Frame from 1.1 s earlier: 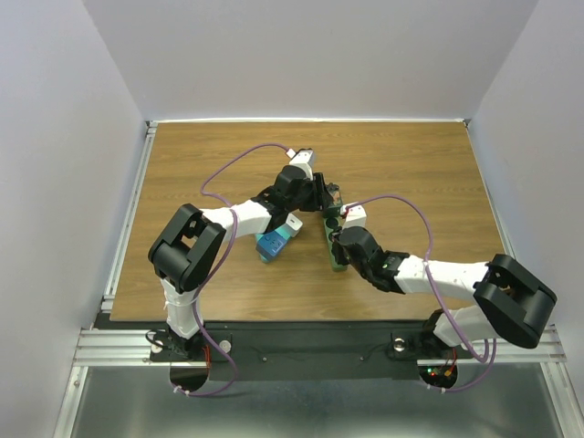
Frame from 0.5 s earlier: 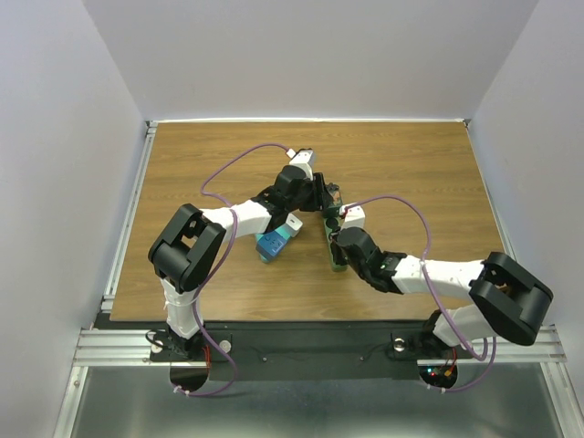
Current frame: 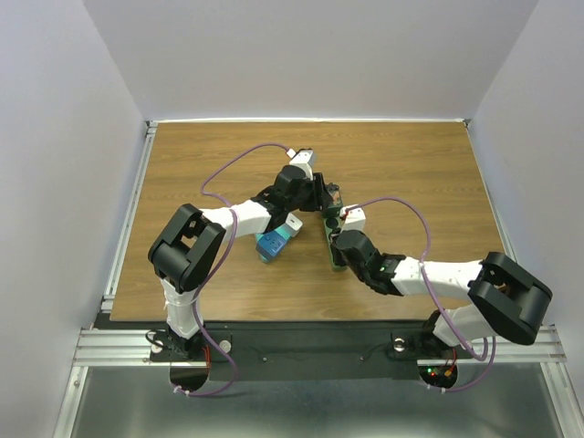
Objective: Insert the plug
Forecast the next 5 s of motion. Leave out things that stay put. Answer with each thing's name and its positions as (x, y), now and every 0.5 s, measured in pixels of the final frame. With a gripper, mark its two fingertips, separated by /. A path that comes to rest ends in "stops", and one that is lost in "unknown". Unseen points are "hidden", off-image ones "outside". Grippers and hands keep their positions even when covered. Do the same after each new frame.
robot's right gripper: (333, 245)/(337, 244) (331, 250)/(336, 249) (331, 250)/(336, 250) (332, 253)/(336, 253) (331, 251)/(336, 252) (324, 258)/(340, 258) (334, 262)/(356, 262) (342, 246)/(367, 246) (339, 242)/(361, 240) (336, 249)/(353, 246) (336, 247)/(349, 245)

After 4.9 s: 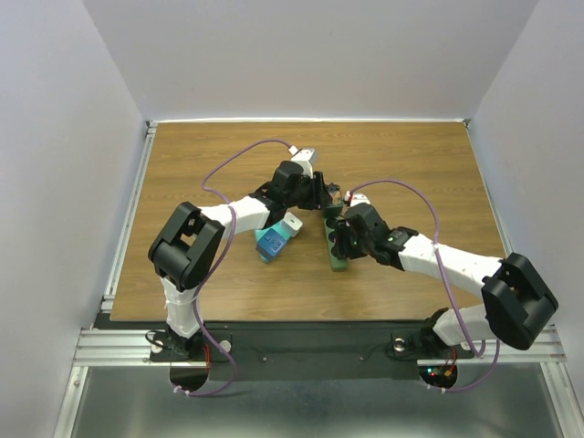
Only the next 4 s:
robot's left gripper: (320, 199)/(331, 200) (320, 199)/(331, 201) (319, 199)/(331, 201) (320, 199)/(331, 201) (320, 199)/(331, 201) (320, 199)/(331, 201) (320, 199)/(331, 201) (301, 194)/(325, 196) (219, 172)/(247, 165)
robot's right gripper: (336, 248)/(349, 246) (336, 246)/(343, 244) (336, 246)/(341, 245) (334, 248)/(339, 247) (331, 251)/(336, 250) (331, 251)/(336, 250) (328, 254)/(350, 250) (335, 221)/(366, 219) (395, 187)/(425, 195)

